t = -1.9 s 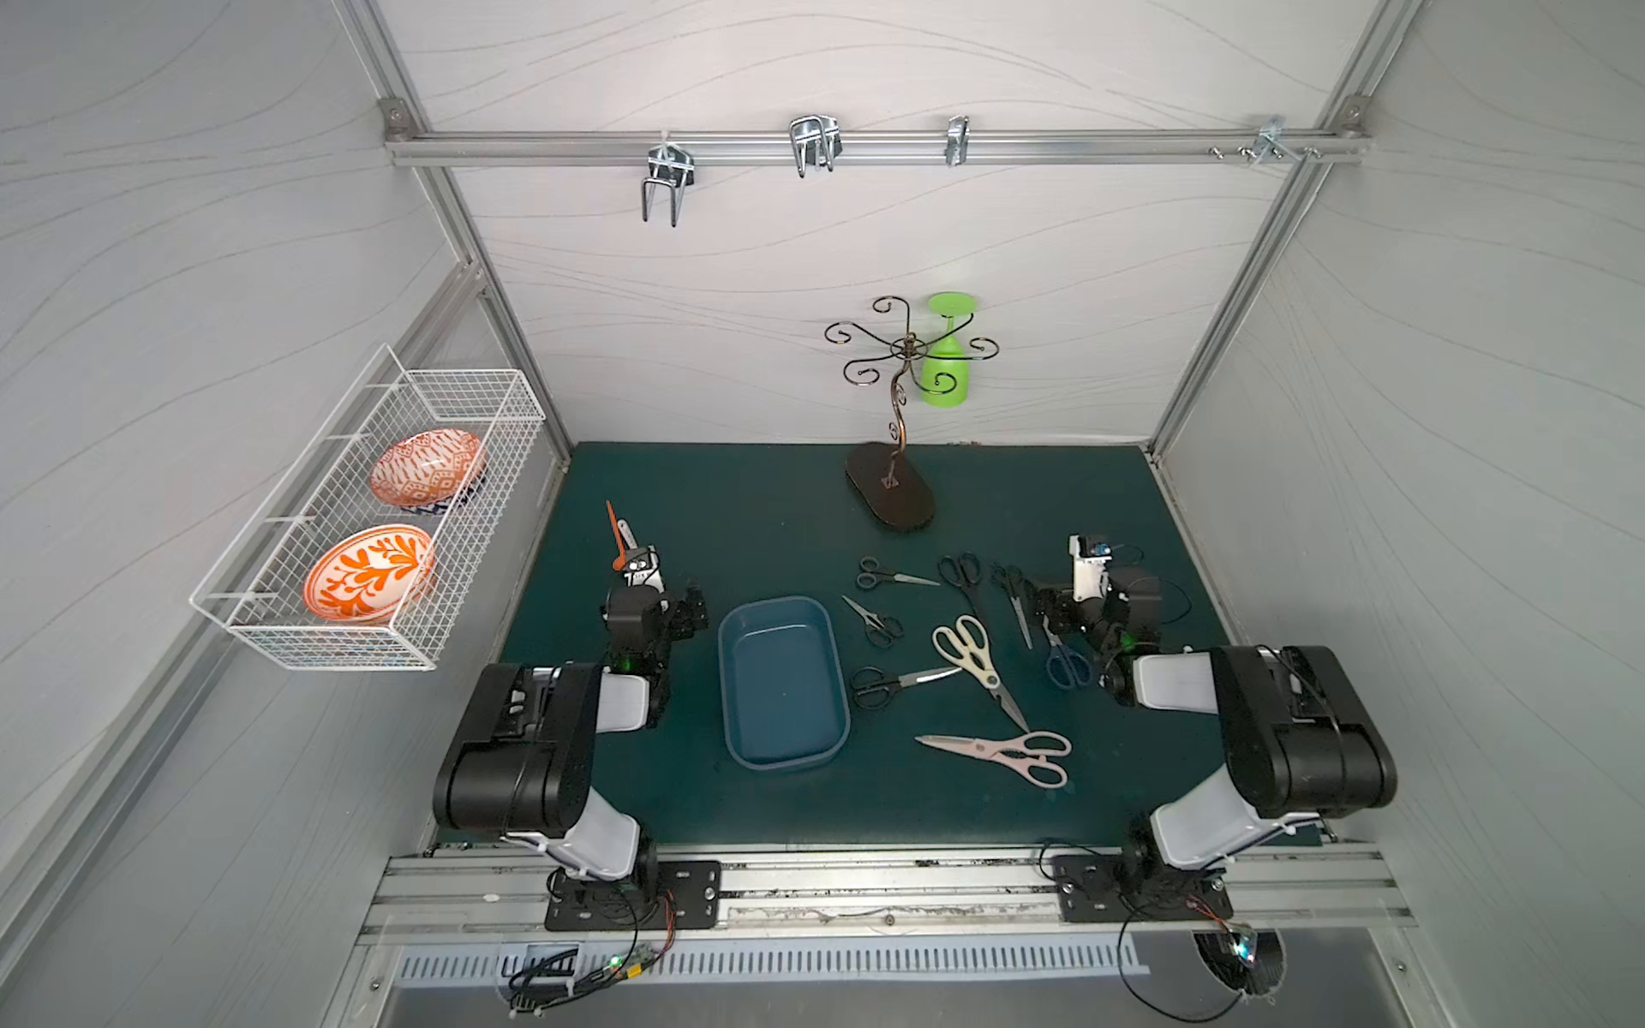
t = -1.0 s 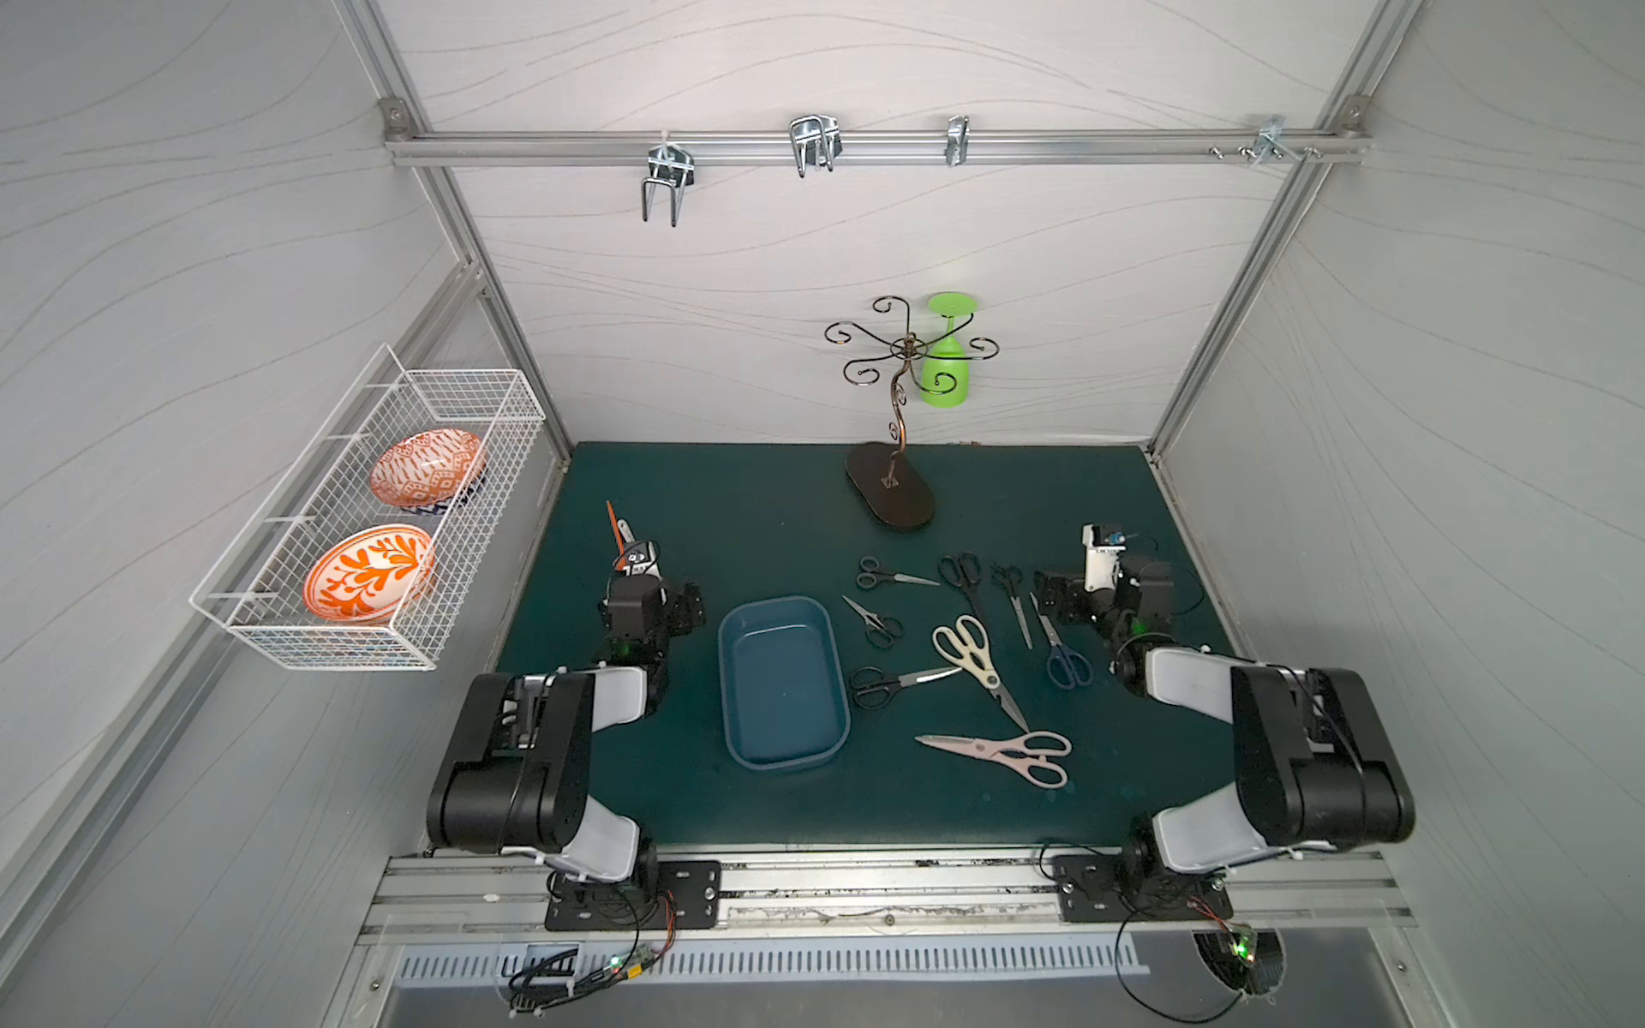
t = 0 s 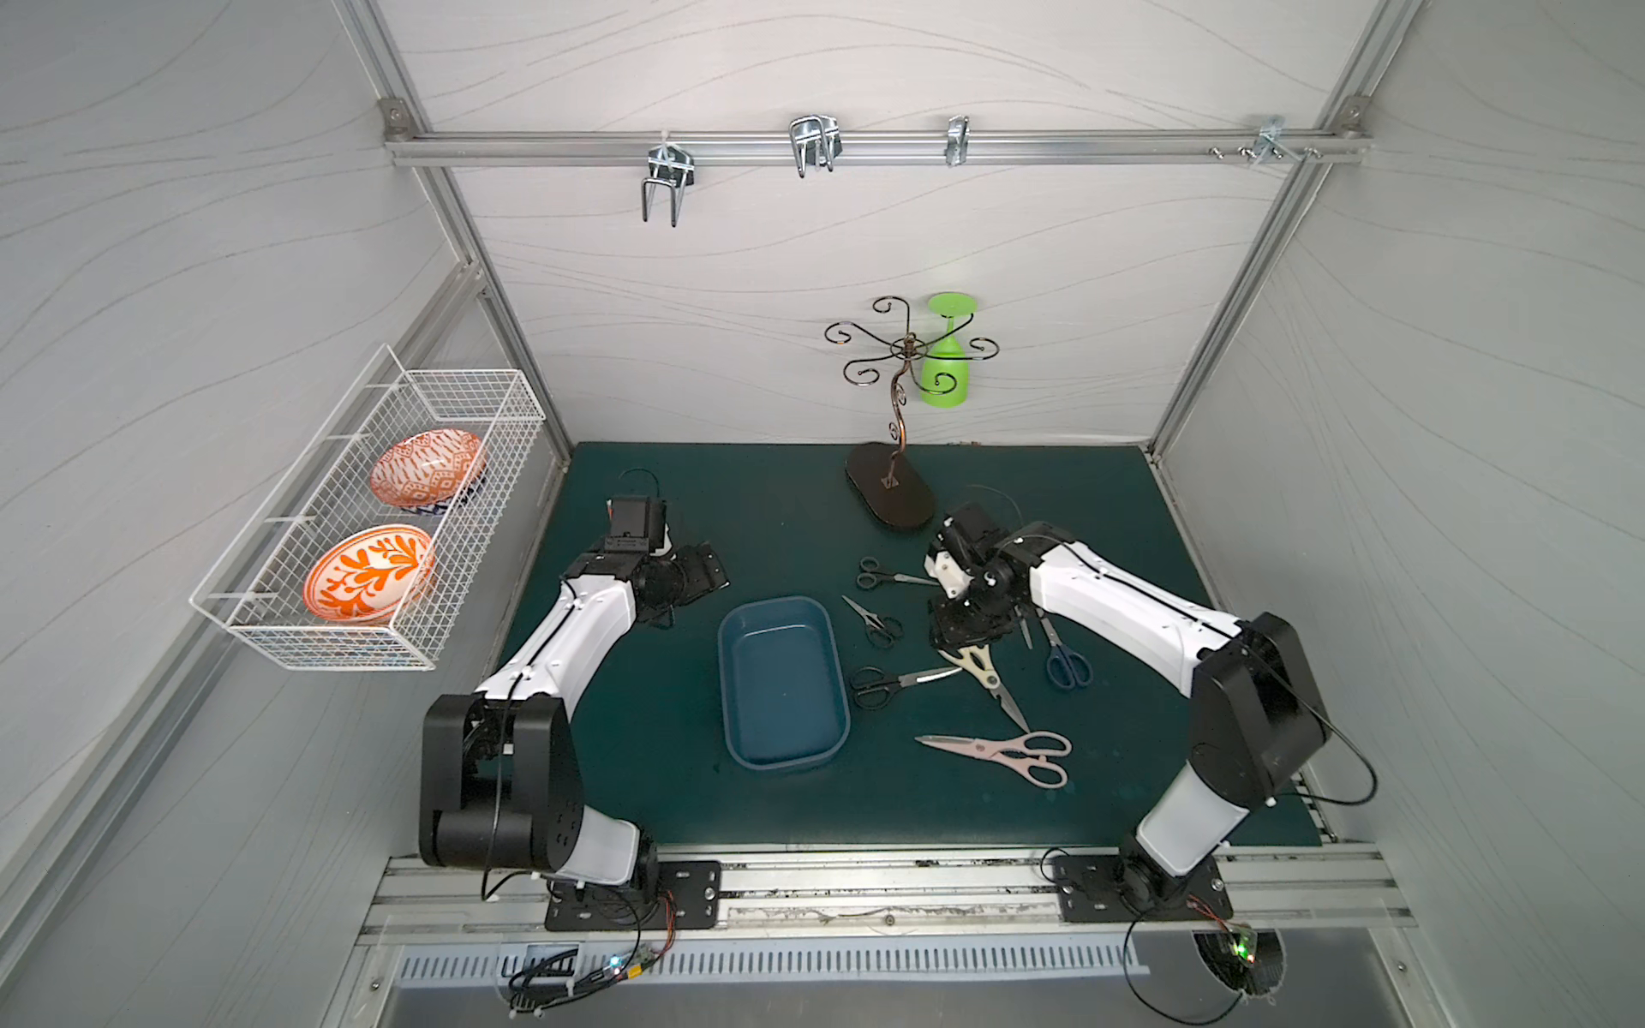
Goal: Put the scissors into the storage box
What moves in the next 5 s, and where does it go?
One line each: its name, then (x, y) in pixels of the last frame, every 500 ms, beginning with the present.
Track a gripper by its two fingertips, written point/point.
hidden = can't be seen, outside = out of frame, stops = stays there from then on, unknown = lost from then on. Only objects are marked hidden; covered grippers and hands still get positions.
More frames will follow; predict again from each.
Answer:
cream kitchen scissors: (977, 663) (977, 663) (977, 663) (983, 660) (970, 648) (929, 624) (858, 627) (813, 653) (797, 683) stops
left gripper: (725, 581)/(709, 553) (722, 578)/(707, 550) (720, 578)/(704, 550) (718, 578)/(703, 550) (714, 579)/(699, 551) (705, 580)/(692, 552) (685, 579)/(670, 553) (674, 578)/(659, 553) (676, 578)/(660, 553) (685, 576)/(669, 550) (696, 574)/(679, 548)
right gripper: (936, 645)/(966, 640) (928, 650)/(959, 645) (923, 645)/(951, 640) (931, 645)/(948, 640) (922, 634)/(932, 629) (888, 605)/(898, 602) (826, 597)/(836, 596) (787, 617)/(797, 618) (774, 647)/(784, 649) (805, 629)/(820, 631) (848, 600)/(868, 600)

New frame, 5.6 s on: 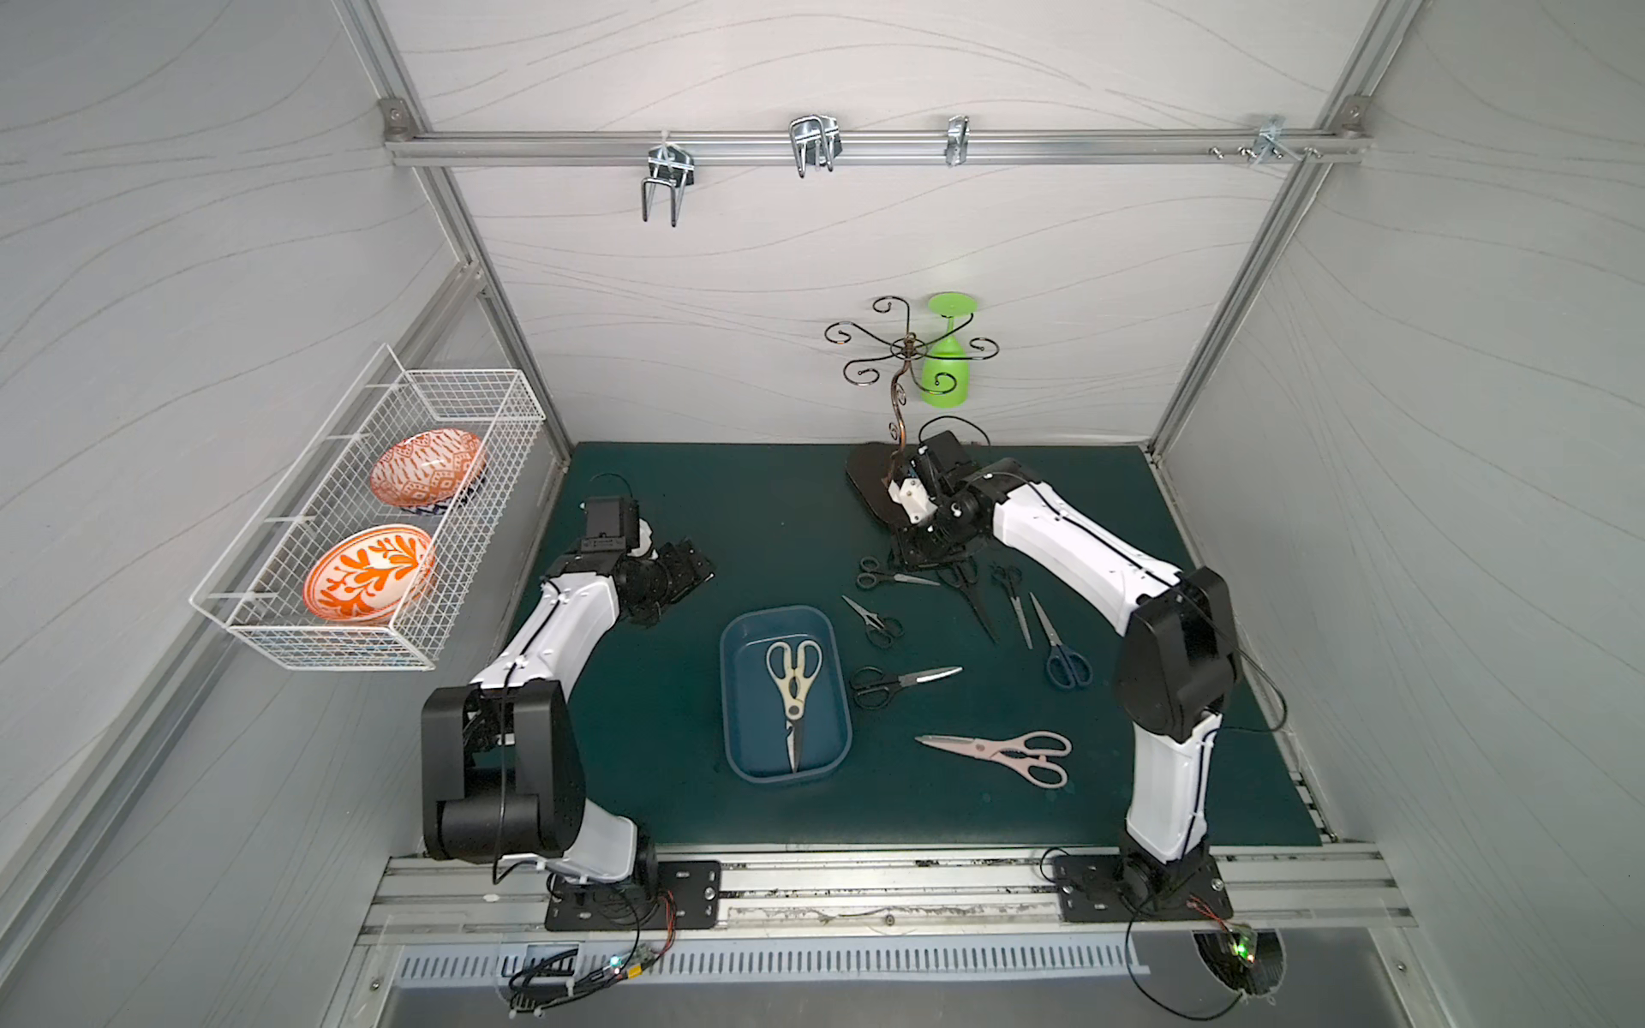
black scissors with thin blades: (889, 576) (889, 576) (889, 576) (888, 576) (887, 576) (887, 576) (887, 574) (885, 565) (869, 550) (819, 625) (789, 679)
right gripper: (900, 565)/(925, 563) (870, 574)/(895, 571) (846, 581)/(871, 579) (848, 584)/(870, 580) (849, 586)/(869, 582) (851, 588)/(869, 583) (852, 587)/(866, 583) (850, 578)/(861, 576) (829, 560)/(839, 558) (785, 624)/(795, 623) (758, 668)/(769, 668)

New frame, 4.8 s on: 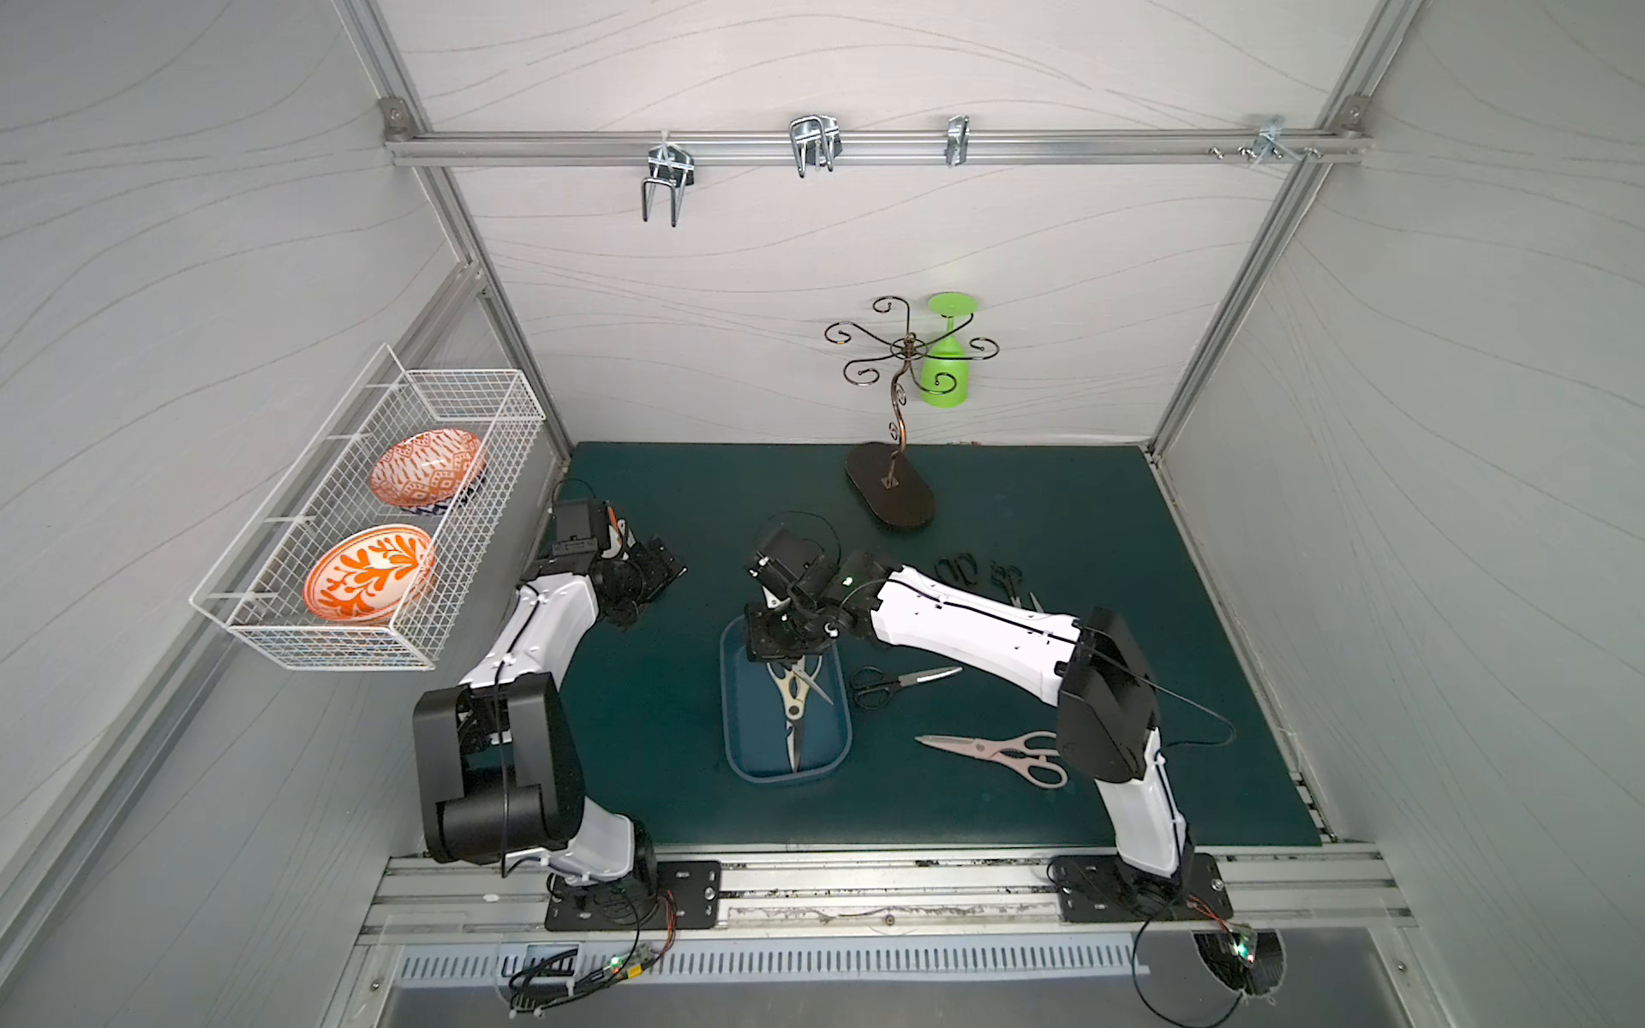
right gripper: (761, 658)/(771, 658) (758, 674)/(769, 676) (755, 682)/(774, 685) (784, 627)/(807, 632) (892, 591)/(913, 591) (890, 615)/(911, 612) stops

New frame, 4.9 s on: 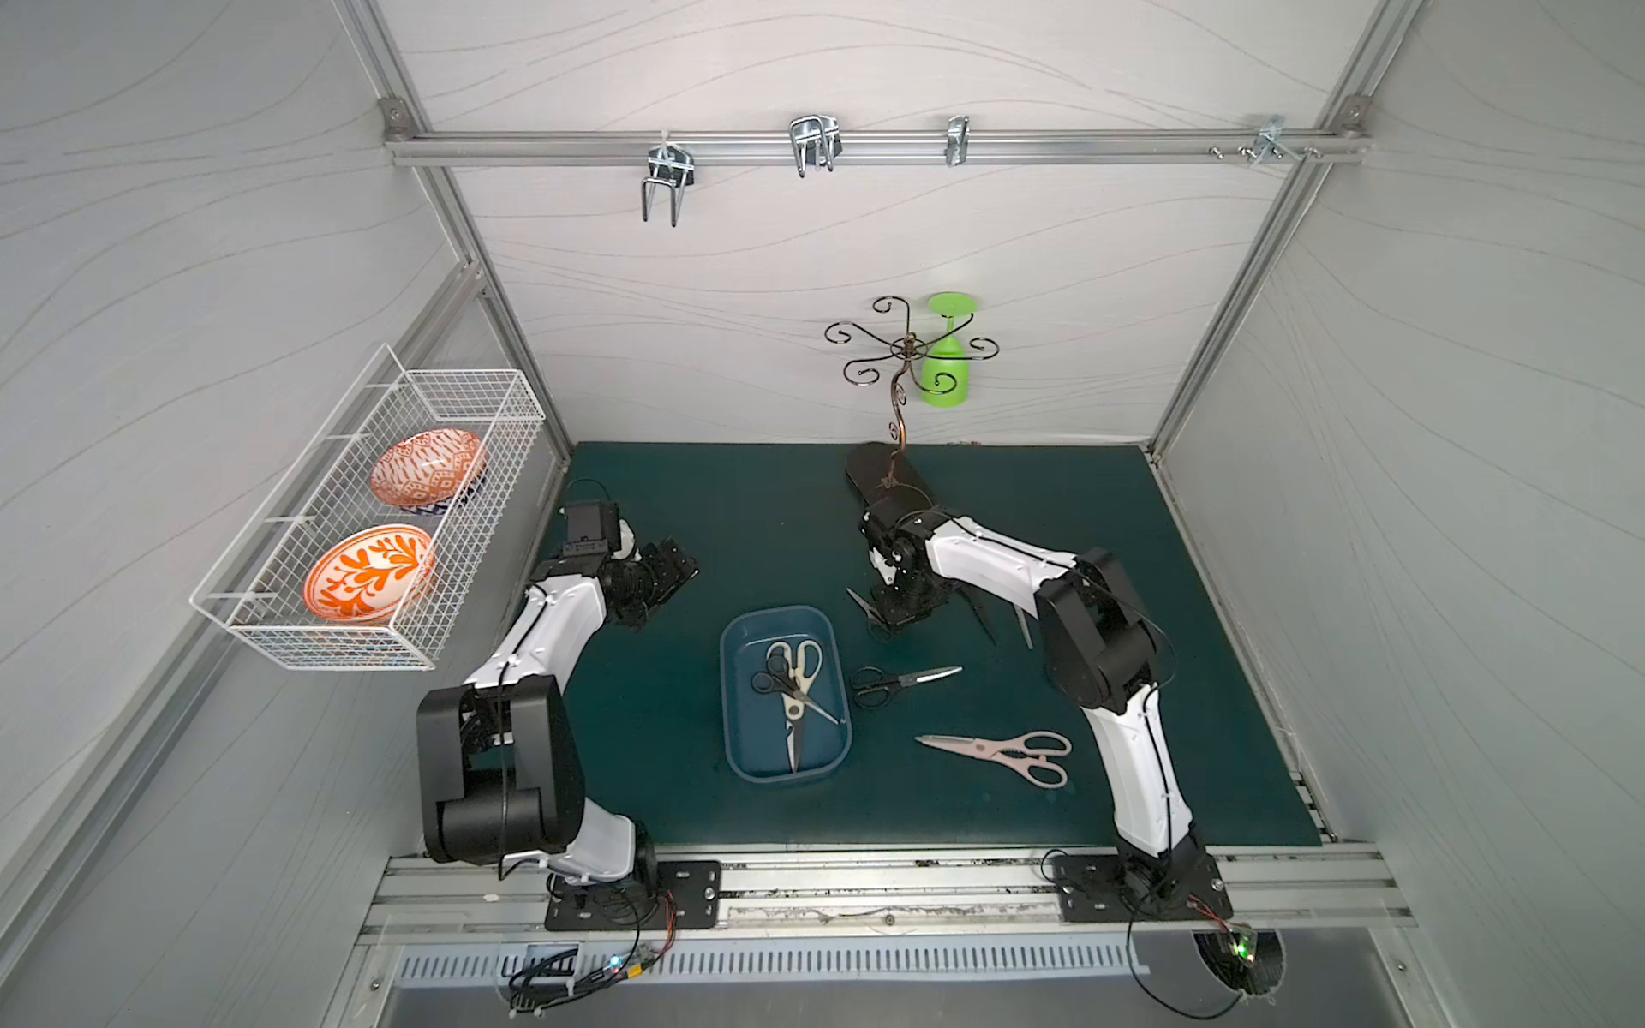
small black scissors: (876, 614) (882, 571) (790, 660) (777, 695) (778, 709) stops
right gripper: (889, 627)/(897, 622) (900, 589)/(907, 583) (819, 680)/(826, 675) (795, 712)/(803, 707) (786, 713)/(799, 712) (819, 667)/(839, 673) (859, 644)/(880, 650) (865, 670)/(886, 671) stops

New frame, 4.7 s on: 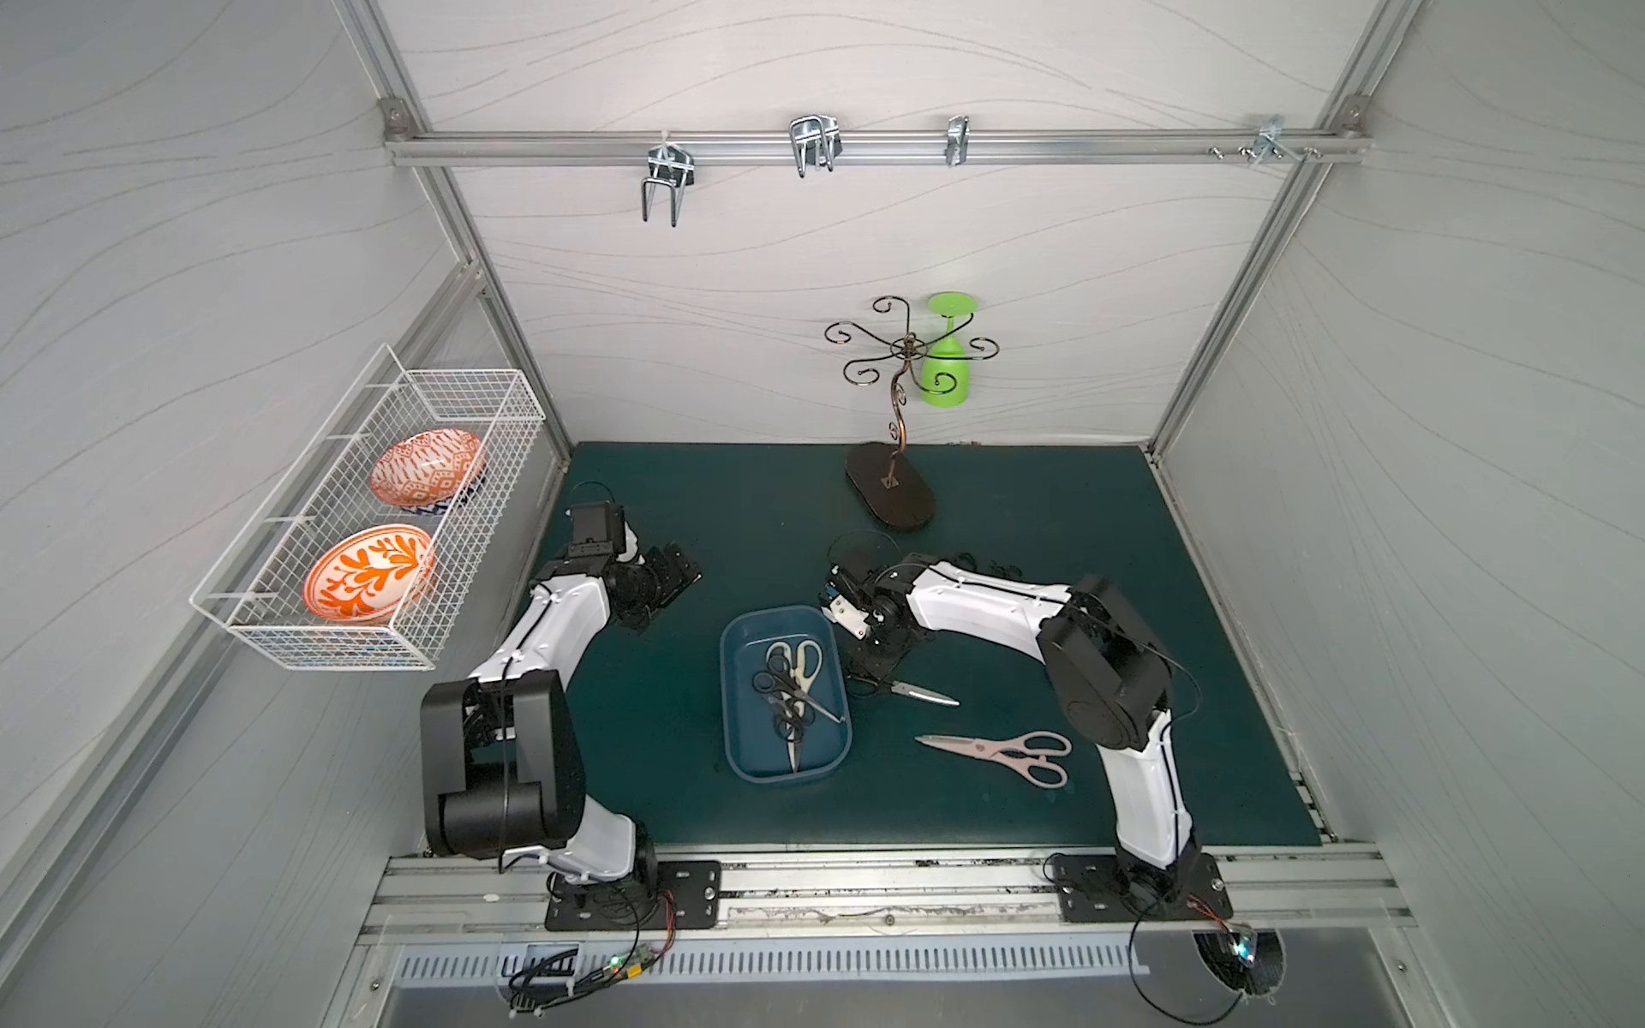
large black-handled scissors: (892, 684) (901, 672) (853, 637) (786, 677) (782, 698) stops
left gripper: (696, 573)/(679, 550) (696, 573)/(679, 550) (699, 571)/(681, 547) (683, 570)/(665, 545) (681, 568)/(663, 545) (685, 567)/(667, 543) (705, 559)/(687, 536) (739, 562)/(722, 539) (770, 574)/(754, 550) stops
right gripper: (871, 681)/(882, 678) (881, 667)/(891, 664) (835, 630)/(846, 630) (778, 657)/(788, 657) (774, 680)/(784, 680) (787, 675)/(808, 677) (880, 655)/(904, 657) (972, 665)/(998, 671) (1027, 709)/(1051, 722) (1029, 721)/(1052, 738) (1032, 724)/(1056, 740)

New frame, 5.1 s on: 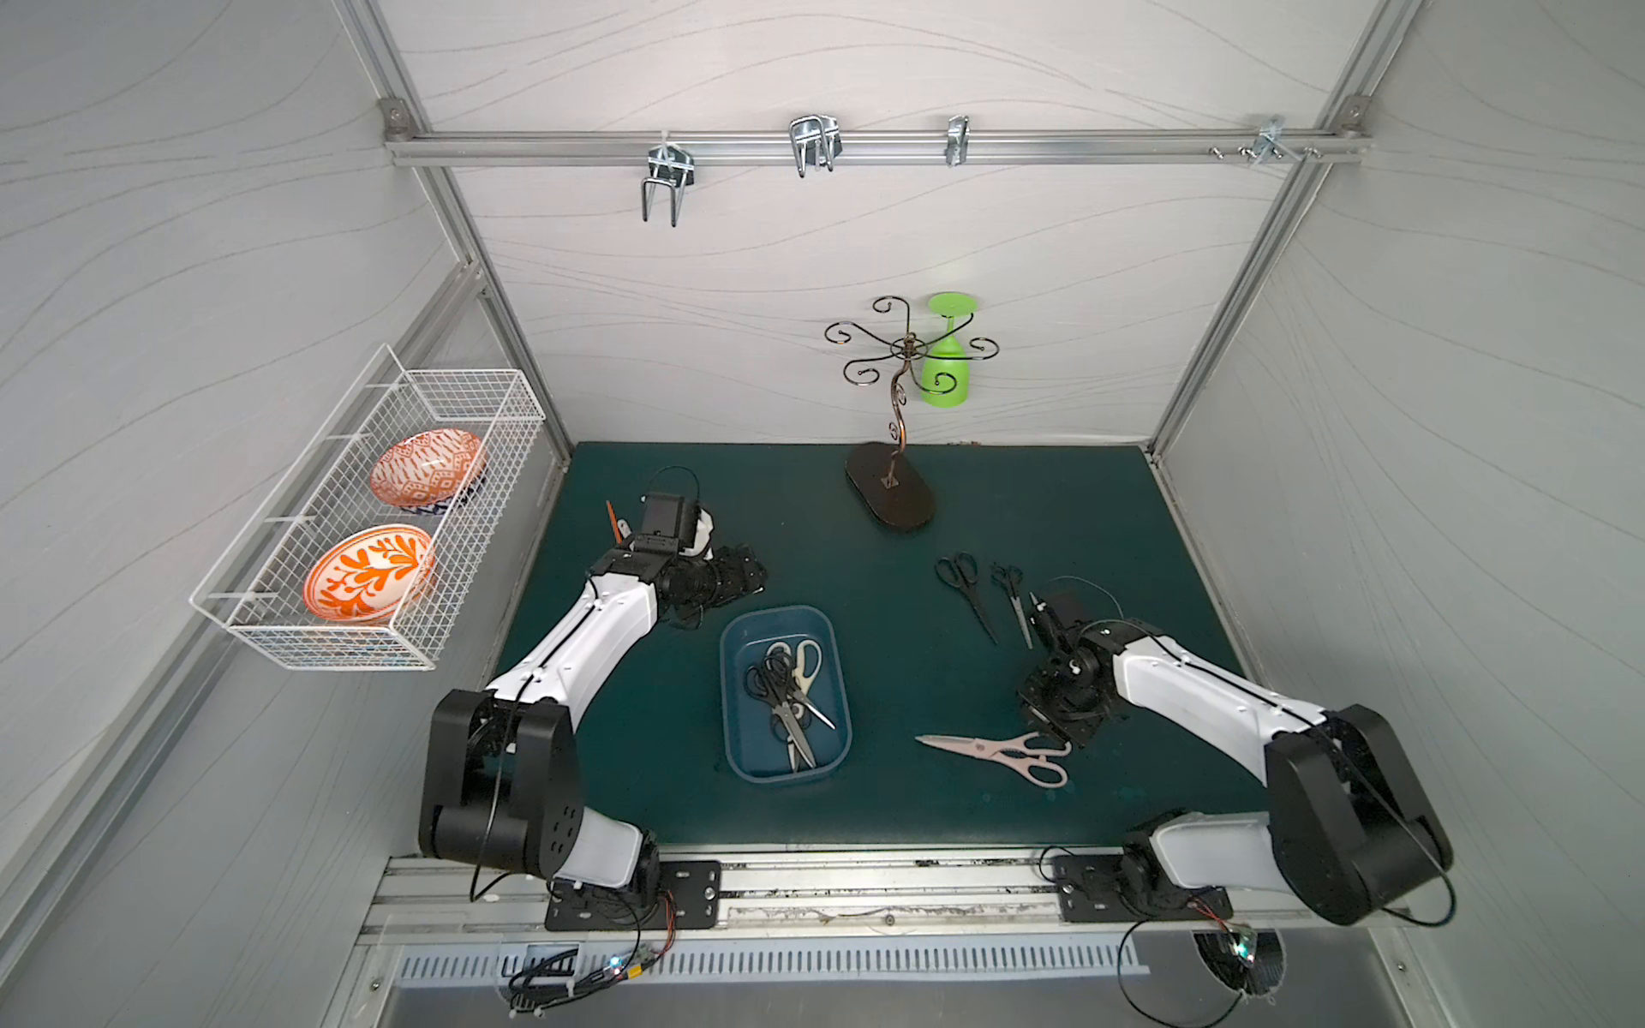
pink kitchen scissors: (1005, 753) (1016, 761) (1028, 770) (1030, 772) (1008, 738) (929, 632) (804, 669) (796, 683) stops
left gripper: (763, 578)/(750, 553) (762, 579)/(750, 553) (761, 580)/(748, 553) (761, 581)/(748, 553) (755, 585)/(742, 557) (710, 570)/(692, 545) (689, 565)/(671, 540) (689, 564)/(671, 539) (689, 560)/(671, 534) (698, 558)/(680, 532) (717, 558)/(699, 535)
right gripper: (1033, 725)/(1056, 740) (1037, 729)/(1055, 741) (1042, 733)/(1054, 742) (1042, 733)/(1053, 741) (1020, 699)/(1030, 707) (931, 593)/(941, 598) (791, 626)/(801, 628) (779, 641)/(792, 644) (772, 640)/(795, 643) (833, 571)/(856, 576) (938, 540)/(964, 545)

